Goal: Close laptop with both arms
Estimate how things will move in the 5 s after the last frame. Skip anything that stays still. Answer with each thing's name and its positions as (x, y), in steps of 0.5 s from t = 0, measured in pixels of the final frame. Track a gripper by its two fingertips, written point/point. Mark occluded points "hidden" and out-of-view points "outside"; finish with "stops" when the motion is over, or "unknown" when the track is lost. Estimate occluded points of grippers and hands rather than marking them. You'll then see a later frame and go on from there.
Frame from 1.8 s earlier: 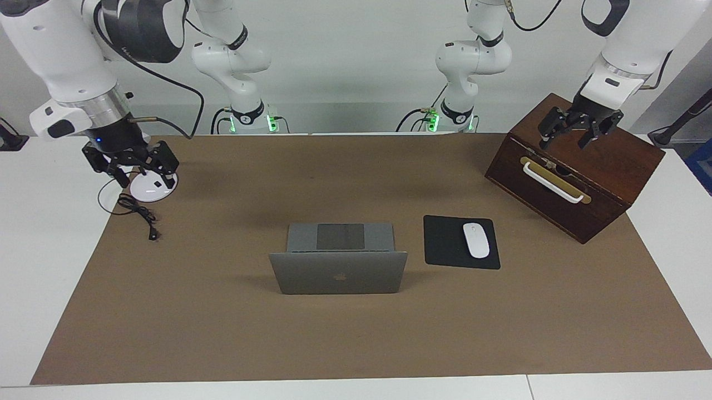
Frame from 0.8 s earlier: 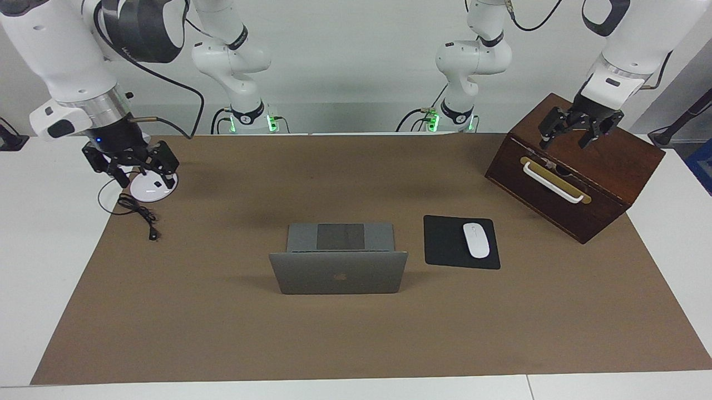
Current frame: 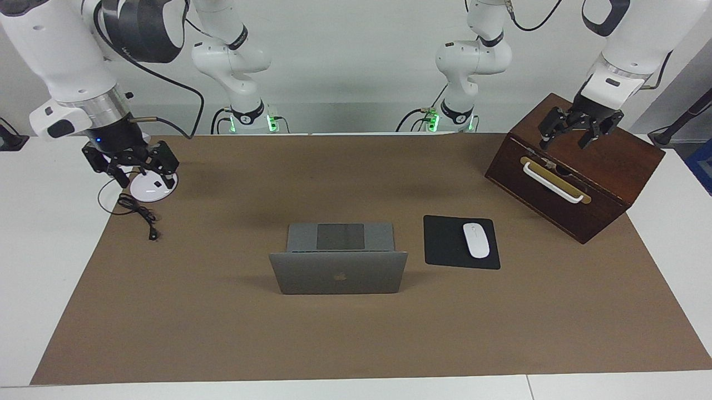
robot's left gripper: (546, 146)/(581, 145) (546, 146)/(581, 145) (546, 147)/(580, 145) (559, 150)/(562, 150) (565, 153)/(565, 153) (548, 166)/(549, 166) (495, 182)/(495, 182) (442, 189)/(443, 189) (406, 206)/(406, 206) (396, 214)/(397, 214) (392, 226)/(392, 226)
robot's right gripper: (128, 186)/(170, 187) (128, 186)/(170, 187) (126, 187)/(168, 188) (125, 200)/(161, 201) (157, 218)/(160, 218) (187, 220)/(187, 220) (226, 231)/(227, 231) (285, 232)/(286, 232) (329, 217)/(330, 218) (337, 225)/(338, 225) (317, 232)/(317, 233)

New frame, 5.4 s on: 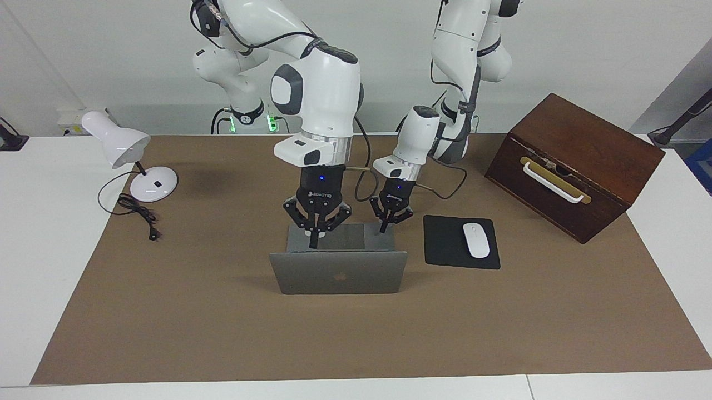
robot's right gripper: (312, 247)/(312, 247) (313, 266)/(313, 266) (310, 276)/(311, 276) (314, 283)/(315, 283) (315, 276)/(316, 276) (318, 272)/(318, 272) (322, 266)/(323, 266) (325, 256)/(326, 256) (326, 251)/(326, 251) (328, 247)/(328, 248) (333, 246)/(333, 246)

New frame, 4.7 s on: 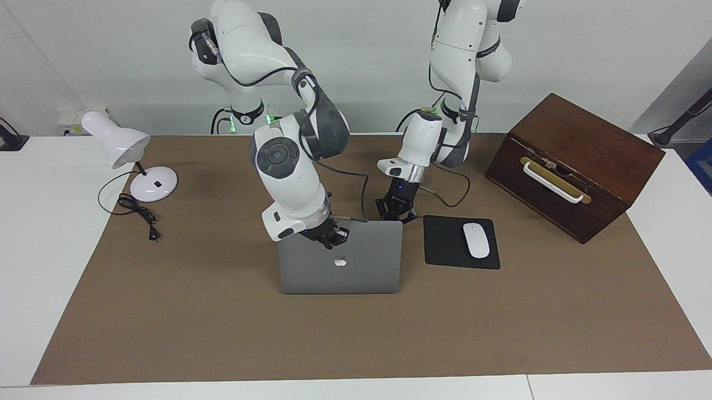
robot's right gripper: (330, 247)/(330, 247) (333, 245)/(334, 245) (334, 252)/(334, 252) (340, 256)/(340, 256) (343, 262)/(343, 262) (345, 263)/(345, 263) (346, 265)/(347, 265) (347, 265)/(347, 265) (339, 252)/(340, 252) (282, 237)/(283, 237) (203, 228)/(224, 226)

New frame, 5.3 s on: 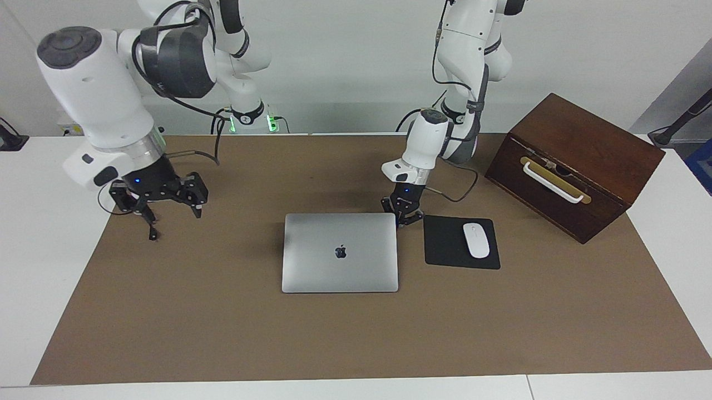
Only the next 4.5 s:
robot's left gripper: (394, 233)/(394, 233) (403, 219)/(404, 219) (416, 204)/(416, 204) (460, 191)/(461, 191) (520, 170)/(523, 170) (543, 151)/(574, 149) (544, 139)/(580, 137) (537, 139)/(572, 137) stops
robot's right gripper: (156, 220)/(198, 216) (114, 184)/(166, 178) (122, 173)/(167, 169) (140, 166)/(182, 164) stops

